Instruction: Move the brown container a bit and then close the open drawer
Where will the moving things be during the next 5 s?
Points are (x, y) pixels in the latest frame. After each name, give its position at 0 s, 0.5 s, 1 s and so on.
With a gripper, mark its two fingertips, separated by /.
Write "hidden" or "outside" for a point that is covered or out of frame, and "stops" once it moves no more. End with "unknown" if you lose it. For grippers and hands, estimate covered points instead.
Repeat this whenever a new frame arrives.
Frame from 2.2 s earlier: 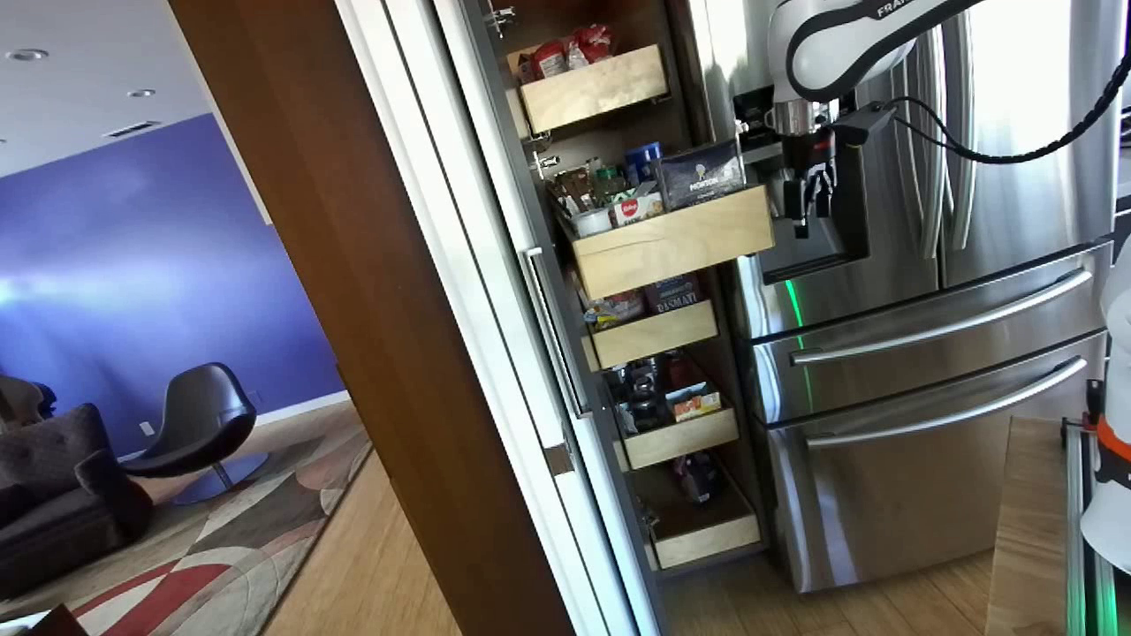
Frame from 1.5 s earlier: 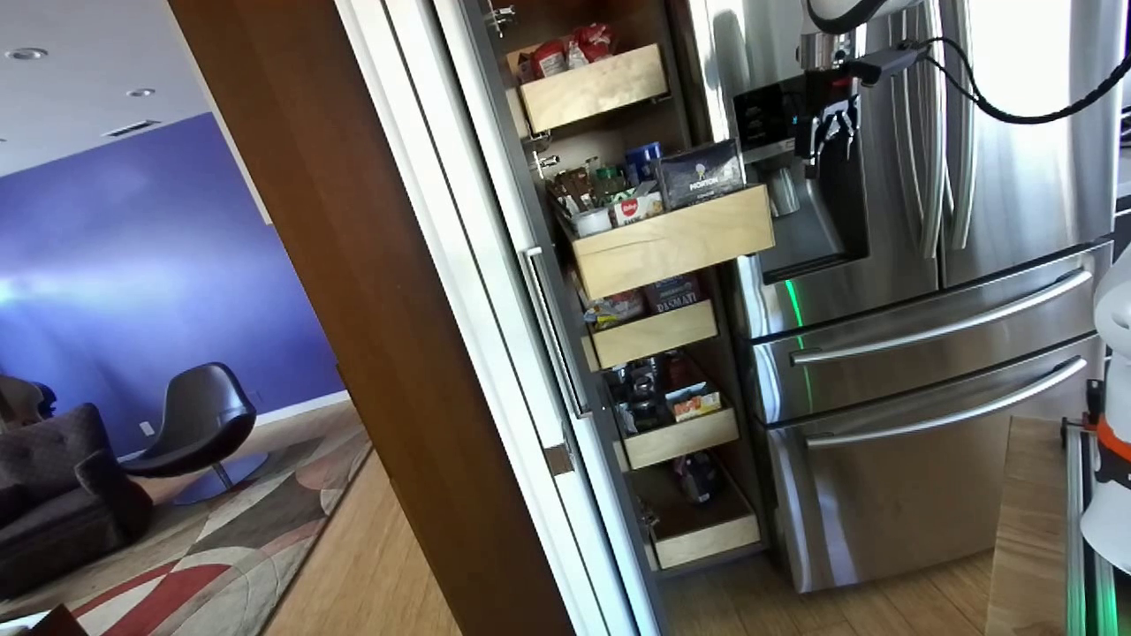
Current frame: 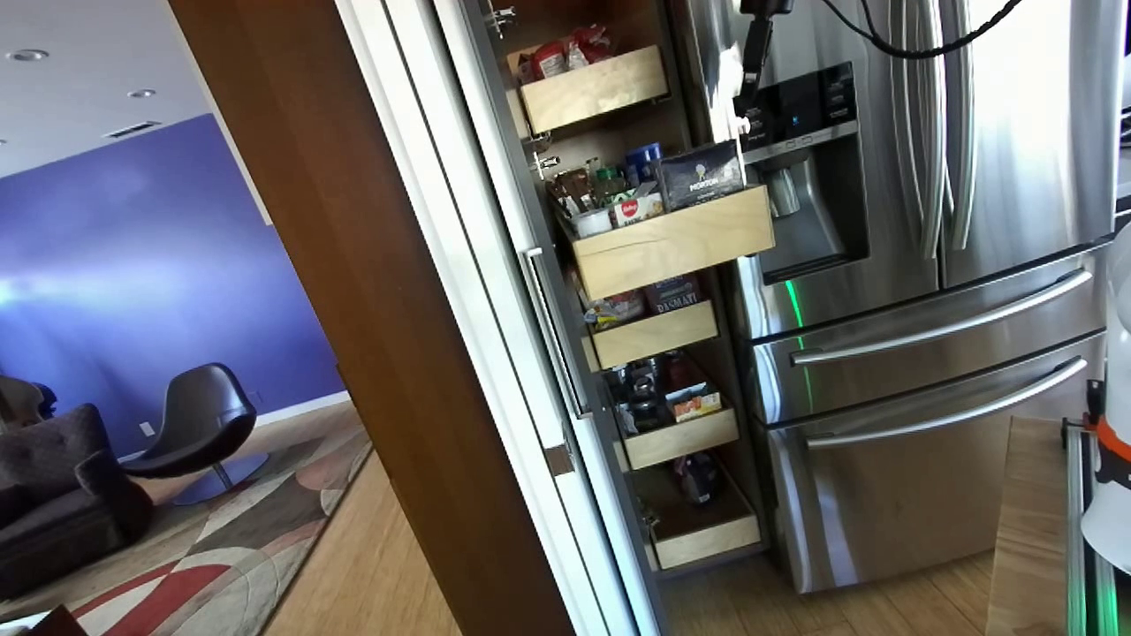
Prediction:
gripper: (751, 93)/(748, 100) (733, 100)/(721, 111) (710, 133)/(694, 143) (706, 155)/(690, 166) (698, 165)/(682, 176) (694, 173)/(679, 183) (694, 172)/(680, 183) (694, 169)/(679, 180) (692, 170)/(676, 182) stops

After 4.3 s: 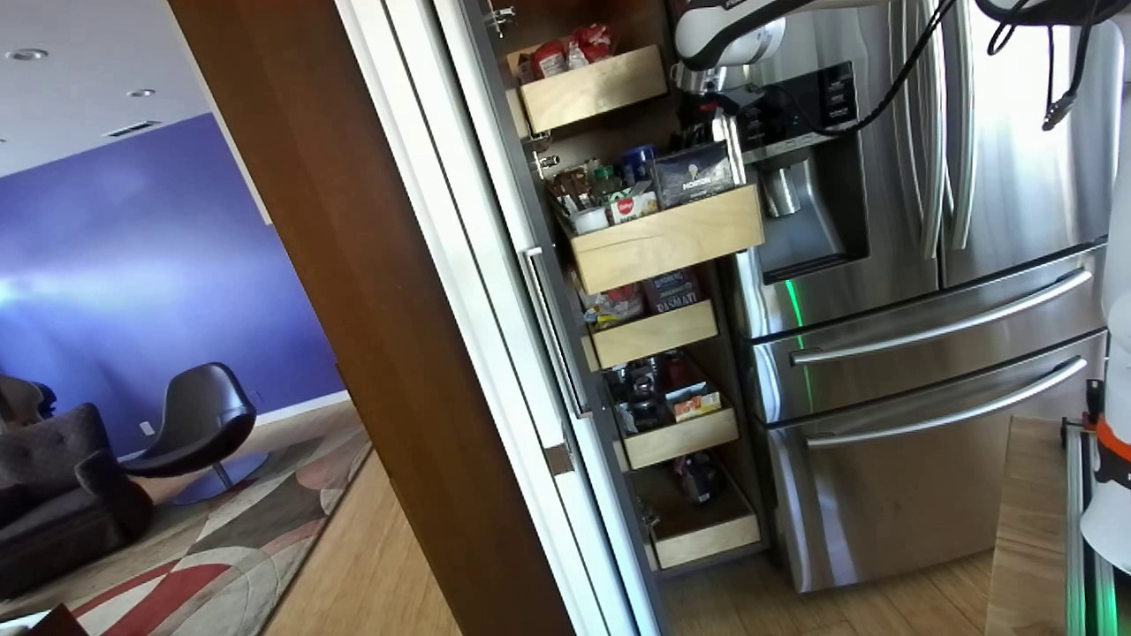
light wooden drawer with Morton salt box: (659, 226) (663, 229) (668, 232) (673, 234) (678, 236) (682, 238) (689, 241) stops
gripper: (693, 171)/(677, 182) (689, 174)/(677, 182) (685, 177)/(683, 182) (680, 176)/(686, 179) (674, 180)/(684, 183) (675, 183)/(694, 182) (679, 183)/(705, 177) (680, 184)/(711, 178) (679, 178)/(718, 171) (701, 142)/(727, 136) (722, 100)/(730, 92)

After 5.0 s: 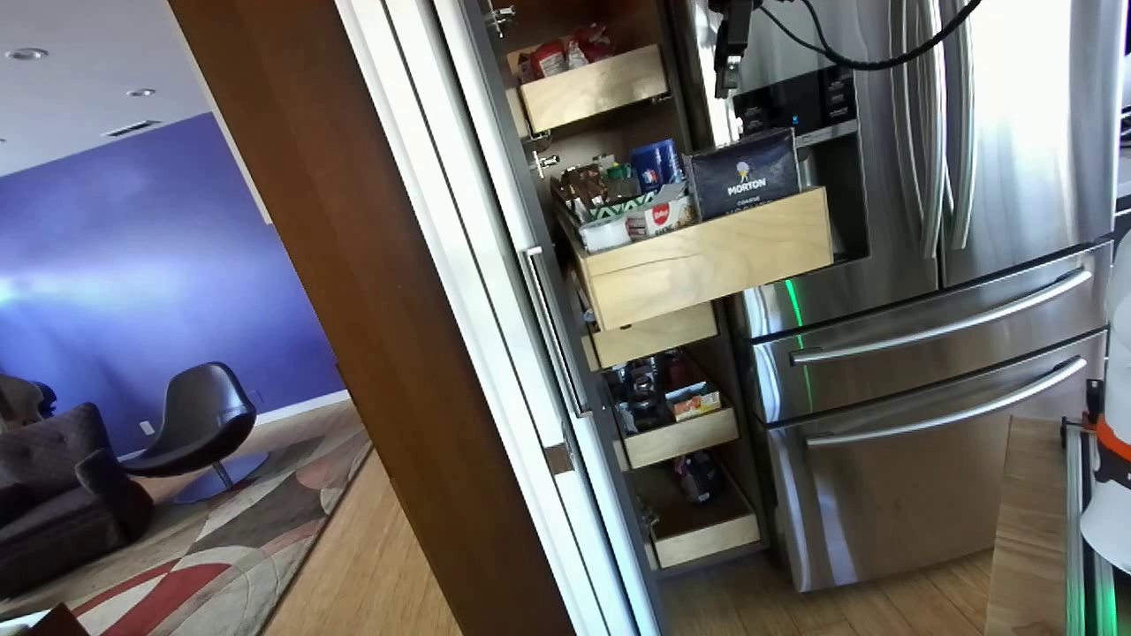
gripper: (722, 100)/(730, 92) (725, 98)/(732, 89) (730, 107)/(730, 104) (721, 124)/(713, 126) (750, 117)/(728, 125) (749, 102)/(725, 110) (749, 79)/(740, 84) (747, 81)/(738, 85) (733, 112)/(738, 117) (722, 181)/(724, 186) (705, 220)/(705, 220)

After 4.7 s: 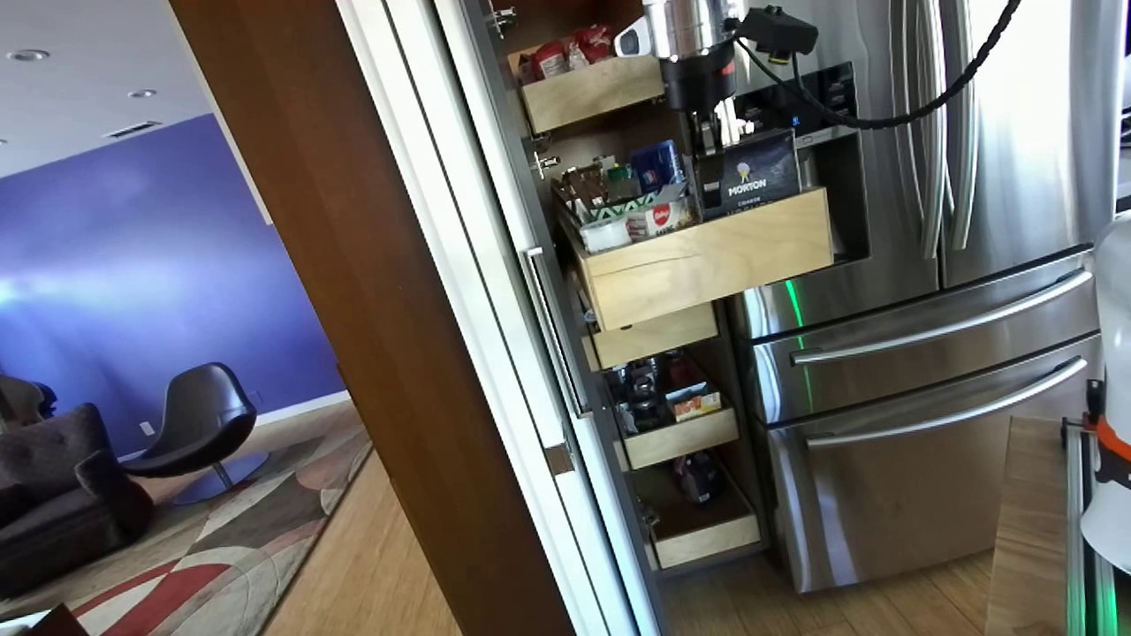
light wooden drawer with Morton salt box: (695, 244) (693, 243) (690, 242) (679, 238) (667, 232) (657, 228) (648, 224) (643, 222) (639, 220) stops
gripper: (711, 202)/(711, 203) (705, 223)/(705, 223) (701, 221)/(701, 221) (693, 217)/(693, 218) (708, 240)/(708, 241) (715, 234)/(715, 234) (713, 229)/(713, 229) (698, 225)/(698, 225) (671, 229)/(671, 229) (660, 226)/(660, 226) (655, 227)/(655, 227)

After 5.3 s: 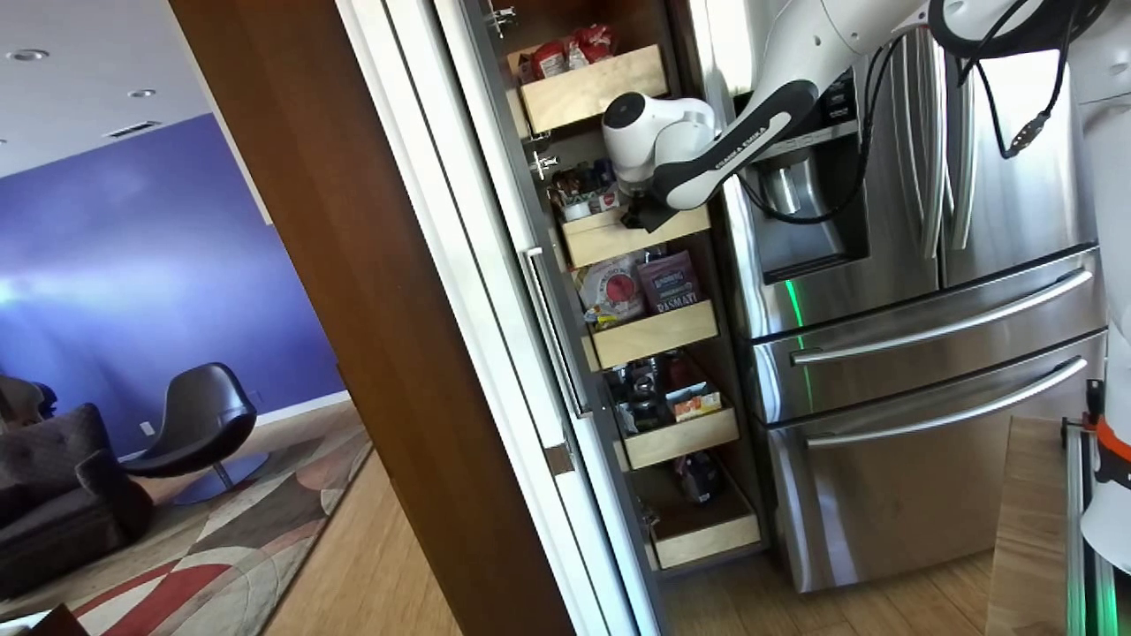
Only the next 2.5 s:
gripper: (652, 226)/(652, 226) (642, 224)/(642, 224) (639, 222)/(639, 222) (637, 224)/(636, 224) (652, 227)/(637, 238) (709, 229)/(681, 250)

